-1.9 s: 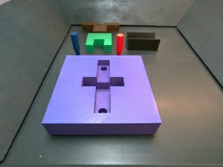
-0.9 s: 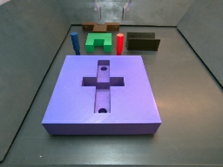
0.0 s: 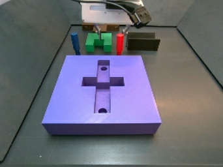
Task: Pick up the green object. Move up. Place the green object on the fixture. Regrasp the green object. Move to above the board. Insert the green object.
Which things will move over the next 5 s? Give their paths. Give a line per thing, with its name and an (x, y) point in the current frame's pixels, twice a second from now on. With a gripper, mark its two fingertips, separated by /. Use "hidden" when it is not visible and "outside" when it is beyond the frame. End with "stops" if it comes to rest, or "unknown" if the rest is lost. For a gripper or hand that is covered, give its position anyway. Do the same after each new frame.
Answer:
green U-shaped block: (99, 42) (99, 42) (99, 42) (99, 42) (99, 42) (99, 42) (99, 41) (99, 39) (100, 35) (101, 30) (104, 26)
gripper: (122, 40)/(101, 40) (121, 44)/(100, 42) (120, 46)/(99, 45) (118, 49)/(98, 47) (118, 49)/(97, 48) (118, 49)/(97, 47) (112, 47)/(103, 47) (112, 45)/(103, 45) (114, 44)/(105, 43) (116, 42)/(106, 41) (118, 30)/(108, 30)

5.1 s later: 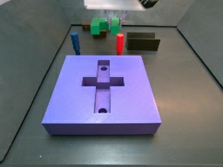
green U-shaped block: (105, 25) (114, 24) (121, 22) (127, 15) (130, 9) (136, 12) (142, 22) (146, 29) (148, 34) (146, 35) (145, 35)
gripper: (120, 30)/(110, 29) (129, 25)/(118, 25) (137, 25)/(127, 25) (145, 11)/(134, 10) (148, 6)/(137, 5) (153, 11)/(142, 10) (159, 20)/(148, 20) (164, 27)/(153, 26) (165, 33)/(155, 34) (161, 34)/(150, 34) (166, 33)/(143, 33)

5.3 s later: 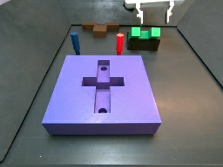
gripper: (166, 23)/(143, 25) (181, 1)/(154, 6) outside/(166, 4) outside/(174, 0) (195, 0)/outside (184, 17)/(159, 12) (180, 23)/(156, 17) (176, 26)/(153, 22) (168, 28)/(146, 25) (170, 32)/(148, 29) (168, 35)/(147, 31)

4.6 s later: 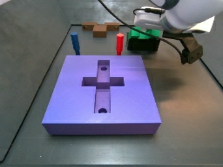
green U-shaped block: (144, 36) (144, 36) (144, 36) (144, 35) (145, 32) (145, 31) (147, 25) (150, 16) hidden hidden hidden
gripper: (169, 33)/(148, 30) (168, 35)/(146, 32) (167, 36)/(145, 33) (161, 37)/(148, 35) (159, 35)/(149, 34) (157, 35)/(147, 33) (158, 34)/(149, 33) outside outside outside outside

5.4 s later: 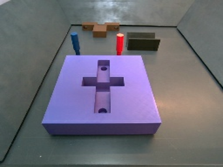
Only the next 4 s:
green U-shaped block: hidden (94, 1) (100, 27) (105, 48) (105, 53) (104, 59) (103, 65) (101, 66) (101, 69)
gripper: outside outside (139, 22)/(119, 21) (132, 41)/(114, 42) (132, 49)/(115, 50) (130, 56)/(113, 57) (128, 61)/(111, 61) (126, 62)/(109, 62) (125, 65)/(109, 66)

